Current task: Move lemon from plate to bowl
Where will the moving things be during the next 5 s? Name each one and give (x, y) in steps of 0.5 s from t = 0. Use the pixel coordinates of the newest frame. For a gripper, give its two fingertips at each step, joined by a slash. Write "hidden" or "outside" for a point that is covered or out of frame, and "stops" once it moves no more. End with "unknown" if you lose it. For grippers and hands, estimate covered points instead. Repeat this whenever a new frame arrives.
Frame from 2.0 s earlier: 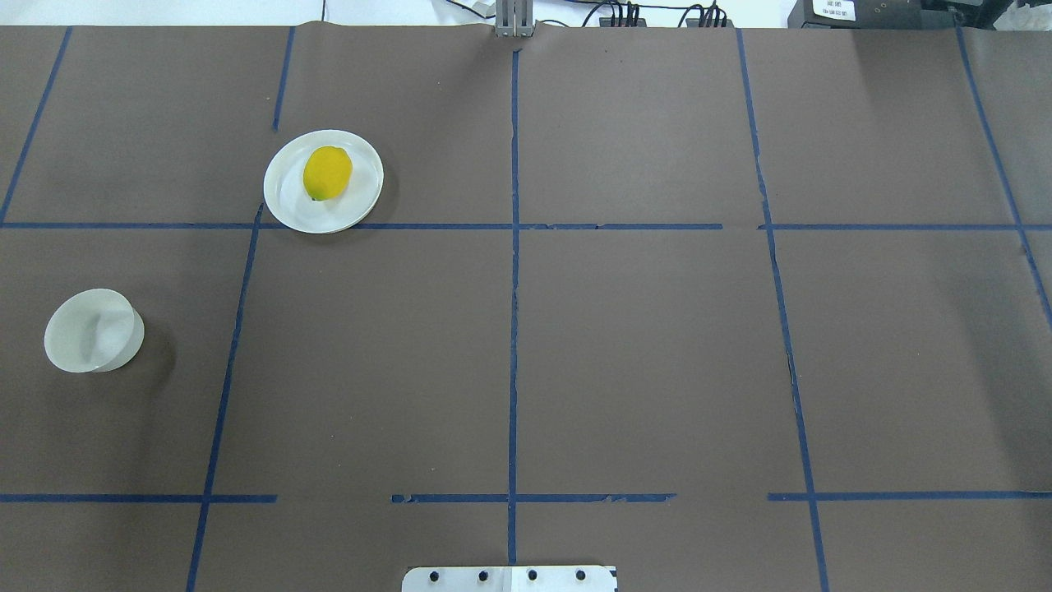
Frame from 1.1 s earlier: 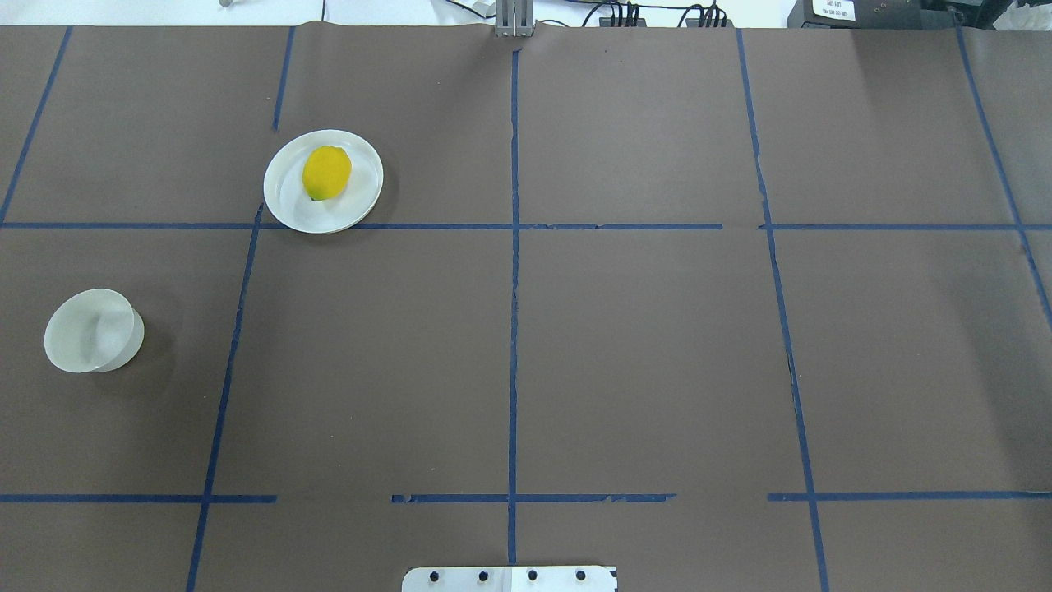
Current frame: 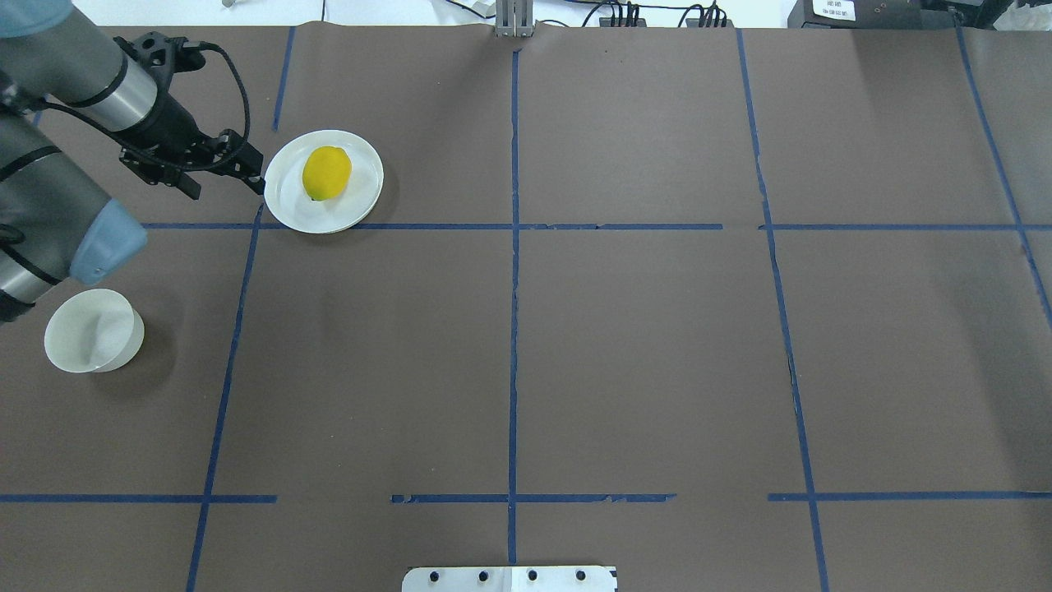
yellow lemon: (327, 173) (327, 173) (327, 173) (327, 173) (327, 173) (327, 173) (321, 165) (281, 167) (214, 201) (137, 247) (73, 286)
black robot gripper: (194, 194)/(261, 187) (250, 170)/(316, 163) (276, 166)/(339, 160) (289, 166)/(352, 162) (297, 172)/(358, 170) (302, 174)/(355, 175) (296, 164)/(347, 167) (256, 165)/(309, 167) (187, 197)/(243, 199) (109, 242)/(168, 244) (45, 282)/(106, 284)

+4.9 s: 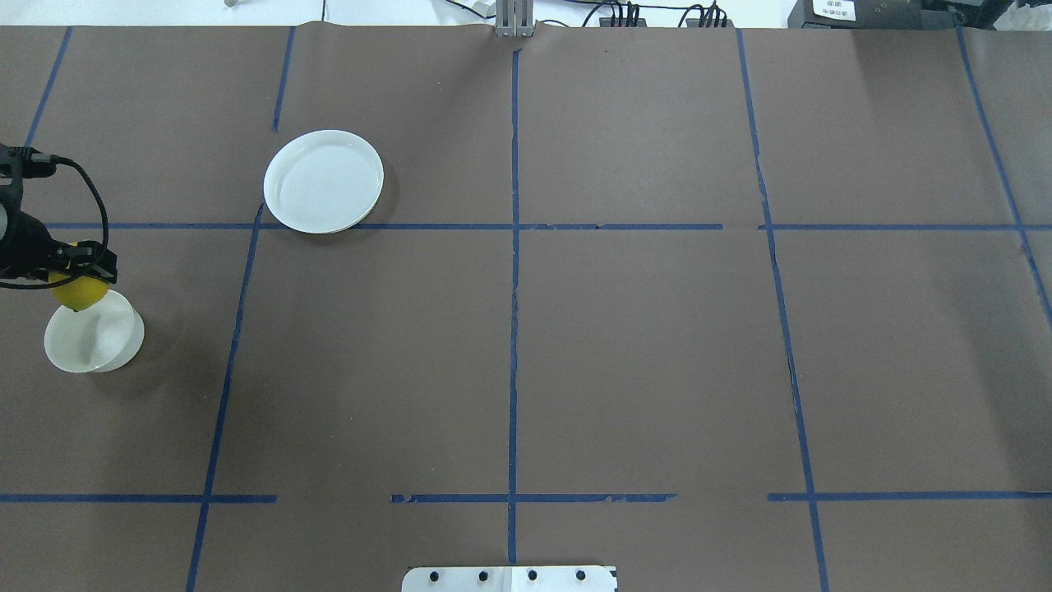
yellow lemon: (79, 281) (62, 299) (70, 314) (82, 326) (89, 332) stops
black robot gripper: (51, 276)/(112, 278) (34, 297)/(95, 300) (42, 310)/(101, 313) (51, 317)/(110, 318) (57, 322)/(123, 323) (35, 264)/(105, 270) (0, 179)/(35, 187) outside outside outside outside

